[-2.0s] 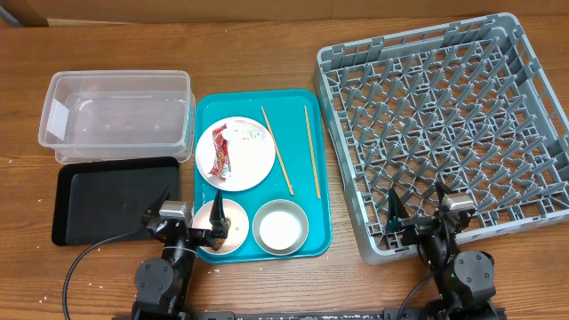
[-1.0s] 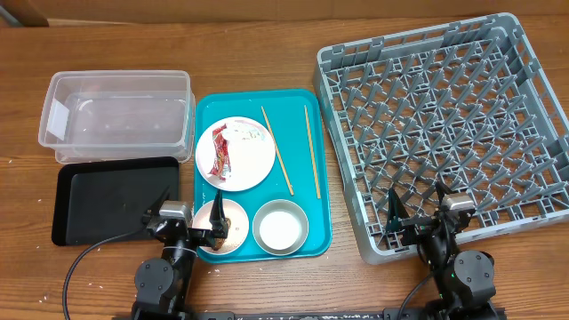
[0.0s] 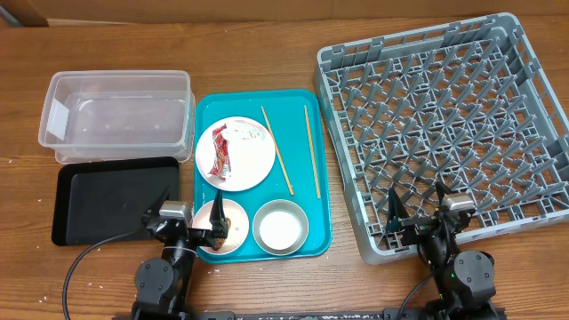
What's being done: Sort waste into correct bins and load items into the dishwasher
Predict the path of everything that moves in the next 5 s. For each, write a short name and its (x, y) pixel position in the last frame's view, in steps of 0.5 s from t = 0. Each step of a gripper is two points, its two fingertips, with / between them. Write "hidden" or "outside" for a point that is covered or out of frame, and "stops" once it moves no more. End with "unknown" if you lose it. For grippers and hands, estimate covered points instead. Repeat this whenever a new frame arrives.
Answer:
white cup: (280, 229) (280, 229) (280, 229) (280, 229) (277, 214) (271, 177) (271, 162) (271, 161) (281, 156) (385, 160) (379, 199)
robot's left gripper: (172, 187)/(218, 191) (195, 182)/(236, 195) (192, 181)/(236, 186) (239, 195)/(267, 195) (265, 222)/(273, 224) (261, 196)/(261, 196) (257, 165)/(257, 165) (259, 163)/(259, 163) (246, 172)/(264, 160) (214, 176)/(249, 162) (212, 179)/(247, 166)
robot's right gripper: (392, 189)/(436, 182) (369, 203)/(407, 180) (380, 175)/(421, 158) (345, 139)/(381, 132) (343, 141)/(377, 133) (343, 145)/(377, 137) (289, 165)/(303, 142) (268, 186)/(273, 154) (281, 176)/(288, 157) (378, 176)/(407, 180) (361, 191)/(407, 198)

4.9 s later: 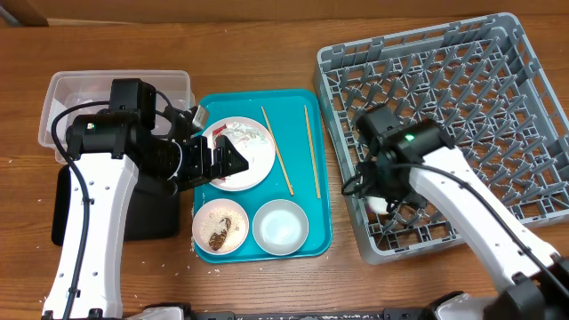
pink bowl: (220, 227) (220, 227) (220, 227) (220, 227) (212, 222) (193, 215) (174, 189) (169, 175) (184, 179) (199, 183) (212, 194)
brown food scrap: (220, 234) (220, 234) (220, 234) (220, 234) (213, 222) (197, 216) (166, 212) (147, 209) hidden hidden hidden
white rice: (221, 228) (221, 228) (221, 228) (221, 228) (213, 225) (193, 218) (170, 213) (155, 209) (150, 206) (146, 203) (143, 201)
robot's left gripper: (212, 178)/(247, 165) (219, 194)/(259, 188) (224, 230)/(252, 224) (226, 212)/(242, 206) (237, 215)/(238, 215) (217, 203)/(217, 203) (166, 169)/(167, 168) (147, 159)/(147, 159) (149, 159)/(149, 159) (170, 163)/(170, 163) (229, 205)/(229, 205)
robot's right gripper: (364, 191)/(406, 197) (355, 153)/(401, 162) (359, 146)/(399, 155) (356, 147)/(396, 156) stops

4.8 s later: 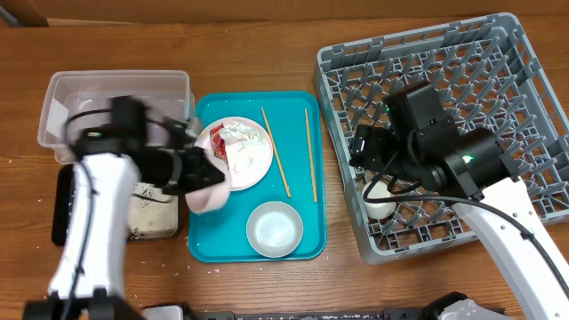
pink bowl: (208, 186) (219, 207) (229, 228) (231, 232) stops
grey bowl: (275, 229) (285, 228) (295, 226) stops
crumpled white napkin: (240, 134) (240, 134) (240, 134) hidden hidden hidden (166, 123) (159, 115) (154, 109) stops
red wrapper: (218, 152) (218, 152) (218, 152) hidden (218, 152) (218, 152) (218, 152) (216, 153) (214, 154) (214, 154) (201, 140)
robot's left gripper: (223, 179)/(223, 179) (230, 214)/(230, 214) (234, 236)/(258, 229) (227, 139)/(263, 133) (254, 154)/(254, 154) (177, 116)/(177, 115) (210, 134)/(236, 129) (209, 158)/(234, 156) (230, 163)/(234, 163) (210, 128)/(238, 129) (226, 162)/(226, 162)

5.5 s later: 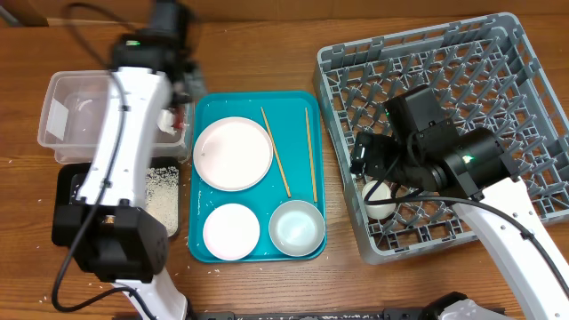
red wrapper: (177, 116) (159, 125) hidden hidden hidden (143, 132) stops
robot's left gripper: (176, 97)/(181, 96) (140, 104)/(182, 86) (179, 130)/(232, 126) (194, 145)/(254, 149) (164, 95)/(229, 100) (136, 162)/(193, 164) (169, 183)/(216, 189) (178, 187)/(222, 192) stops
robot's right gripper: (353, 156)/(398, 165) (351, 155)/(400, 166) (351, 155)/(399, 166) (351, 155)/(399, 166) (351, 155)/(399, 166) (351, 155)/(399, 166) (351, 155)/(399, 165) (351, 155)/(399, 166) (348, 148)/(395, 158) (290, 186)/(327, 177) (266, 193)/(291, 186)

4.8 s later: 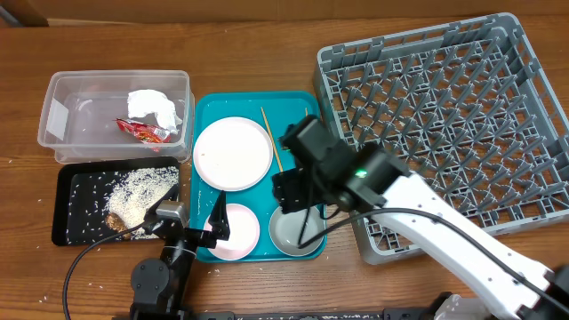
pink bowl: (231, 232) (231, 232) (237, 227) (241, 225) (240, 217) (238, 182) (339, 82) (426, 84) (444, 92) (439, 95) (436, 99)
robot's right gripper: (274, 195)/(302, 185) (250, 197)/(274, 192) (238, 225)/(253, 220) (233, 204)/(255, 193) (249, 204)/(263, 198) (262, 180)/(262, 180) (384, 80)/(385, 80) (463, 81)/(463, 81) (460, 96)/(460, 96) (450, 94)/(450, 94) (455, 98)/(455, 98)

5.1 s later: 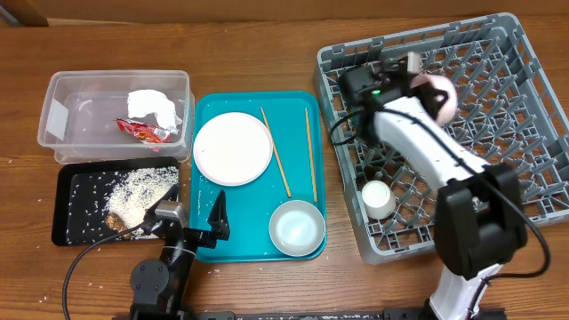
pink bowl: (435, 100) (416, 126) (400, 140) (400, 140) (400, 140) (400, 140) hidden hidden (400, 140) stops
grey bowl: (297, 228) (297, 228) (297, 228) (297, 228) (294, 216) (290, 204) (385, 94) (453, 90) (487, 107) (483, 110) (458, 123)
robot's right gripper: (443, 99)/(443, 99) (396, 115)/(408, 107) (300, 169)/(321, 157) (301, 216)/(314, 201) (307, 211)/(309, 209) (300, 193)/(300, 193) (404, 90)/(404, 90) (505, 106)/(505, 106) (506, 113)/(506, 113) (490, 111)/(490, 111) (430, 117)/(443, 113)

